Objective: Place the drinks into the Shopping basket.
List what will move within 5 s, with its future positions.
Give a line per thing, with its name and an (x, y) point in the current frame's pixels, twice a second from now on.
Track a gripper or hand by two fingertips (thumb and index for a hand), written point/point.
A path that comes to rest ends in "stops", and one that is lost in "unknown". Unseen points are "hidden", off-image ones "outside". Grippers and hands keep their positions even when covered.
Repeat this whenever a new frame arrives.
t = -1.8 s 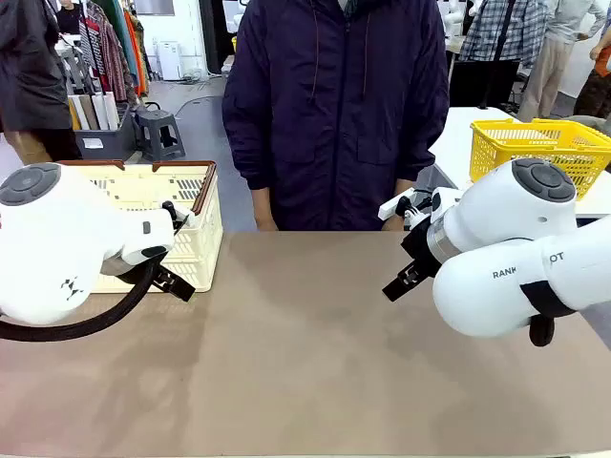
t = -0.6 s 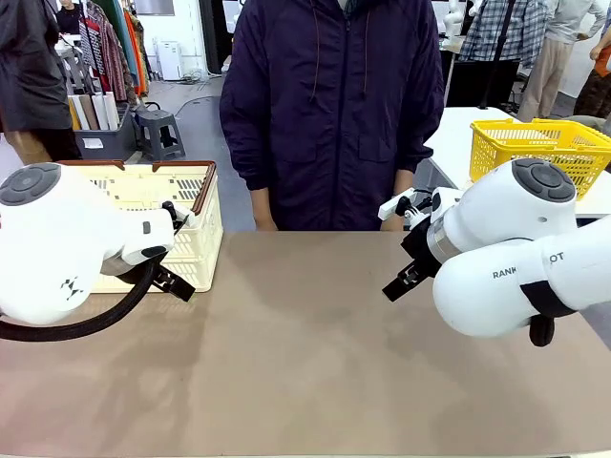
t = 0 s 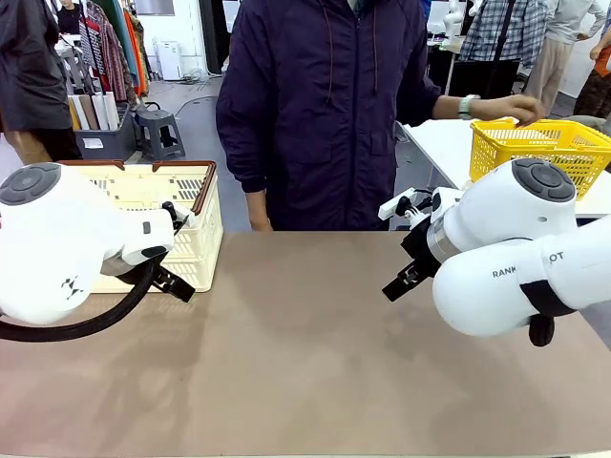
blue Pocari Sweat can: hidden hidden (546, 88) (512, 123) (466, 220) (446, 291) (440, 321) stops
hand on the left: (273, 240)/(266, 254) (277, 240)/(270, 254) (275, 240)/(268, 254) (273, 238)/(266, 252) (270, 234)/(263, 247) (269, 231)/(263, 243) (271, 229)/(264, 240) (271, 229)/(264, 240) (269, 230)/(262, 241) (259, 234)/(251, 245) (239, 236)/(232, 249)
hand on the right: (517, 125)/(537, 120) (516, 155)/(530, 158) (531, 99)/(543, 88) (503, 118)/(517, 108) (456, 212)/(457, 225) (434, 275)/(421, 302) (426, 302)/(410, 330) (430, 303)/(418, 339) (429, 299)/(420, 330) (415, 272)/(417, 282) (367, 229)/(379, 232)
robot's left gripper: (188, 300)/(155, 280) (185, 284)/(156, 288) outside outside outside stops
robot's right gripper: (417, 272)/(385, 295) (425, 267)/(395, 257) outside outside outside outside outside outside outside outside outside

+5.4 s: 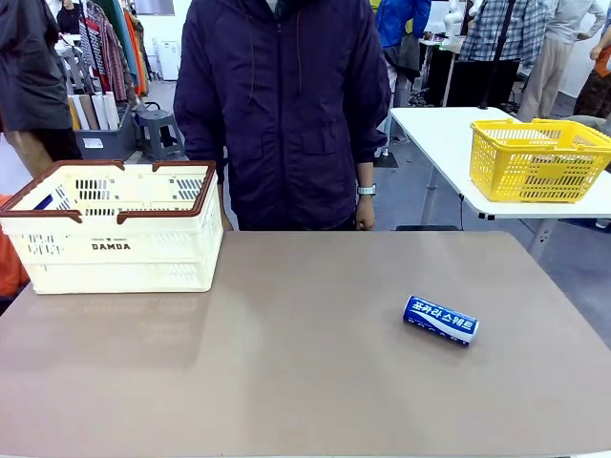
blue Pocari Sweat can: hidden hidden hidden hidden hidden hidden (516, 91) (425, 120) (353, 135) (327, 135) (324, 135)
hand on the left: (234, 236)/(226, 248) (233, 237)/(226, 249) (246, 239)/(239, 253) (278, 238)/(271, 252) (286, 238)/(280, 252) (289, 238)/(282, 252) (291, 238)/(284, 253) (301, 222)/(297, 235) (333, 161)/(343, 175) (325, 130)/(341, 147) (320, 124)/(336, 141)
hand on the right: (358, 228)/(364, 234) (365, 228)/(370, 233) (459, 149)/(476, 143) (510, 146)/(523, 151) (519, 127)/(533, 128) (517, 104)/(534, 98) (516, 82)/(534, 68) (417, 105)/(431, 105) (353, 119)/(348, 138) (337, 132)/(333, 152) (376, 216)/(381, 229)
robot's right gripper: outside outside outside outside (519, 307)/(472, 300) (517, 310)/(467, 305) (503, 287)/(470, 297) (482, 265)/(482, 297) (483, 258)/(482, 294) (472, 266)/(467, 299) (435, 285)/(431, 312)

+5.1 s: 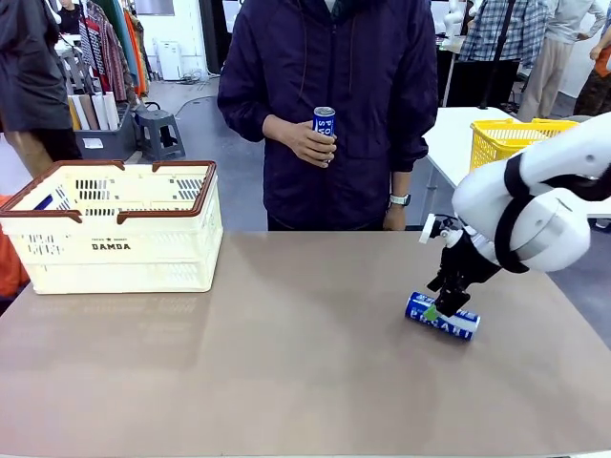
blue Pocari Sweat can: (442, 316) (443, 315) (441, 317) (456, 306) (495, 287) (535, 268) (471, 260) (407, 251) (437, 252) hidden hidden
blue Pocari Sweat can: (324, 135) (326, 137) (327, 139) (328, 139) (328, 139) (327, 139) (296, 152) (265, 166) (200, 238) (148, 292) (131, 300)
hand on the left: (319, 123)/(335, 140) (329, 129)/(338, 141) (343, 137)/(339, 143) (344, 136)/(340, 143) (344, 133)/(339, 144) (344, 131)/(339, 144) (315, 140)/(301, 155) (287, 149)/(263, 166) (217, 222)/(189, 236) (163, 274)/(125, 288) (207, 230)/(180, 243)
hand on the right: (384, 233)/(390, 244) (375, 234)/(381, 245) (375, 234)/(381, 245) (374, 234)/(381, 245) (374, 234)/(381, 246) (374, 235)/(381, 246) (375, 235)/(382, 247) (377, 236)/(383, 247) (375, 235)/(381, 247) (372, 234)/(379, 246) (369, 233)/(376, 246)
robot's right gripper: (432, 291)/(427, 317) (426, 303)/(423, 328) (426, 305)/(424, 329) (423, 311)/(422, 327) (438, 305)/(432, 318) (516, 269)/(492, 271) (527, 275)/(502, 274) (433, 237)/(408, 229) (369, 240)/(344, 233) (590, 283)/(564, 262) outside

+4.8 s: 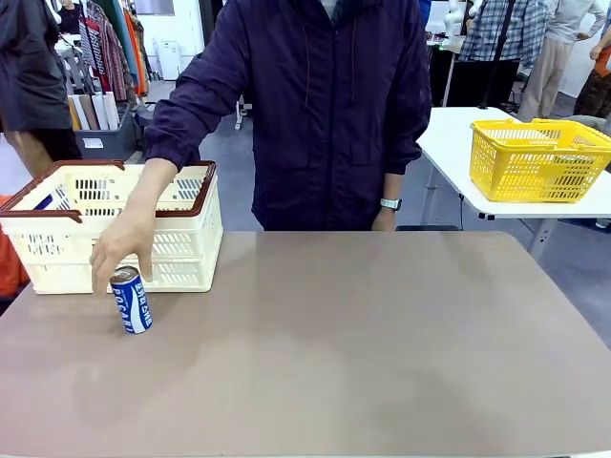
blue Pocari Sweat can: hidden (607, 261) (390, 268) (344, 276) (297, 284) (267, 295) (268, 309) (269, 315) stops
hand on the left: (148, 280)/(101, 296) (295, 156)/(298, 165) (244, 236)/(238, 249) (241, 236)/(234, 250) (238, 237)/(231, 250) (244, 238)/(237, 251) (263, 236)/(256, 250) (279, 232)/(273, 246) (286, 226)/(279, 241) (281, 229)/(273, 242) (273, 233)/(265, 246)
hand on the right: (371, 233)/(378, 245) (366, 234)/(372, 246) (352, 230)/(359, 243) outside outside outside (369, 228)/(376, 241) (384, 222)/(390, 236) outside outside outside
robot's right gripper: outside outside/(592, 265) (395, 268)/(370, 255) (293, 272)/(269, 262) (269, 292)/(243, 286) (274, 291)/(249, 284) (283, 309)/(256, 303) (281, 315)/(253, 309) (287, 316)/(246, 307) (288, 313)/(247, 303) (322, 254)/(282, 230)

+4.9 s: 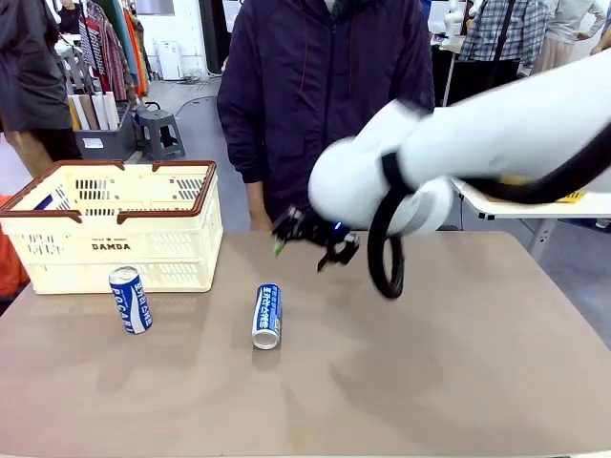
blue Pocari Sweat can: (267, 317) (267, 317) (267, 317) (267, 317) (267, 317) (267, 317) (267, 317) (267, 317) (267, 317) (272, 317) (280, 318)
hand on the right: outside (366, 234)/(372, 246) (373, 232)/(379, 245) (375, 232)/(382, 244) (377, 232)/(383, 245) (377, 233)/(384, 245) (402, 180)/(398, 198) (548, 135)/(564, 132) (545, 161)/(562, 165) (550, 155)/(566, 153) (554, 120)/(571, 113)
robot's left gripper: outside outside outside outside outside outside (212, 207)/(162, 222) (252, 253)/(201, 259) (262, 274)/(212, 276) (298, 323)/(256, 319) (297, 319)/(256, 315)
robot's right gripper: (316, 271)/(275, 253) (418, 232)/(404, 178) (506, 266)/(514, 208) outside outside stops

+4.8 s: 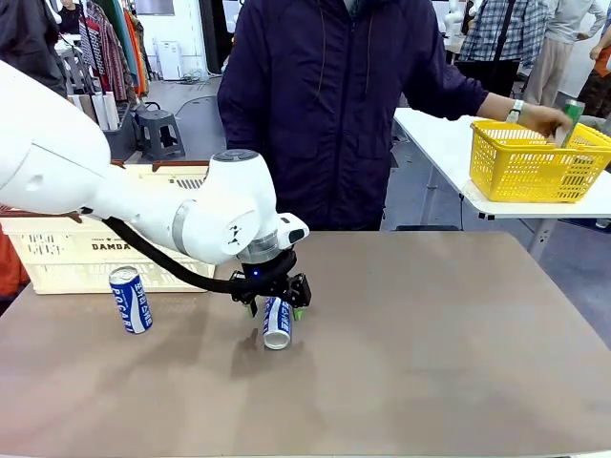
blue Pocari Sweat can: (278, 318) (284, 318) (282, 318) (278, 312) (212, 299) (131, 283) (51, 267) (38, 207) (46, 161) (62, 165) (80, 185)
green soda can: (565, 127) (553, 95) (471, 167) (432, 214) (427, 246) (429, 275) (432, 304) (432, 311) stops
hand on the left: outside outside outside outside outside outside (266, 226)/(261, 235) (266, 226)/(260, 234) (265, 225)/(260, 233) (263, 227)/(257, 235) (256, 231)/(250, 242)
hand on the right: (557, 135)/(572, 124) (549, 97)/(570, 96) (459, 169)/(484, 172) (419, 214)/(439, 222) (413, 248)/(439, 252) (417, 279)/(449, 276) (420, 310)/(459, 301) (422, 316)/(461, 306) (425, 315)/(460, 305) (418, 296)/(444, 292) (391, 257)/(405, 263)
robot's left gripper: (298, 318)/(257, 313) (300, 324)/(259, 319) (300, 324)/(270, 321) (296, 321)/(271, 319) (250, 281)/(220, 278) (38, 266)/outside (49, 276)/(9, 272) (36, 221)/outside (66, 163)/(40, 161) (69, 164)/(43, 162) (92, 183)/(68, 182)

